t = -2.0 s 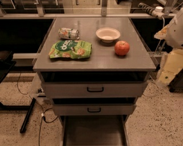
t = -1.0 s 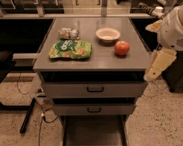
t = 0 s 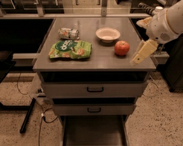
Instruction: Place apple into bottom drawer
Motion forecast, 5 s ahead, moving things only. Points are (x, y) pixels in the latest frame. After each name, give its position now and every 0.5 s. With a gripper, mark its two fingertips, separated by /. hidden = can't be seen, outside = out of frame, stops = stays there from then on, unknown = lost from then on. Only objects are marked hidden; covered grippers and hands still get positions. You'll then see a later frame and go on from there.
red apple: (122, 48) (122, 48) (122, 48) (122, 48) (122, 48) (122, 48) (122, 48) (122, 48) (122, 48) (123, 49) (126, 52)
robot gripper: (132, 63)/(137, 23) (129, 62)/(136, 24) (124, 58)/(134, 24) (121, 57)/(131, 28) (119, 57)/(130, 32) (118, 57)/(128, 36) (118, 53)/(123, 41) (118, 53)/(123, 41) (118, 53)/(122, 42) (120, 54)/(124, 42) (123, 57)/(128, 44)

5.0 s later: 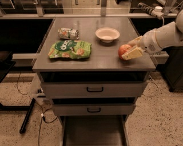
red apple: (126, 52) (135, 57) (140, 73) (140, 88) (136, 93) (130, 101) (118, 113) (115, 116) (115, 115) (114, 115) (113, 118)
robot gripper: (123, 57)/(128, 44) (132, 64)/(137, 48) (137, 81)/(142, 63) (136, 96)/(141, 78) (133, 101)/(138, 84) (127, 108)/(131, 92) (116, 120)/(120, 106) (112, 122)/(117, 108) (112, 121)/(116, 108) (111, 120)/(116, 108) (110, 123)/(114, 111)

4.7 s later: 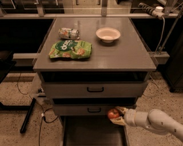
red apple: (114, 114) (112, 119) (111, 125) (110, 127) (108, 128) (106, 129) (105, 130) (103, 131) stops
robot gripper: (111, 120)/(116, 107) (110, 125)/(114, 113) (109, 131)/(112, 118) (108, 133)/(111, 120) (106, 133)/(109, 121) (104, 134)/(106, 122) (103, 135)/(105, 124) (102, 136)/(104, 124) stops

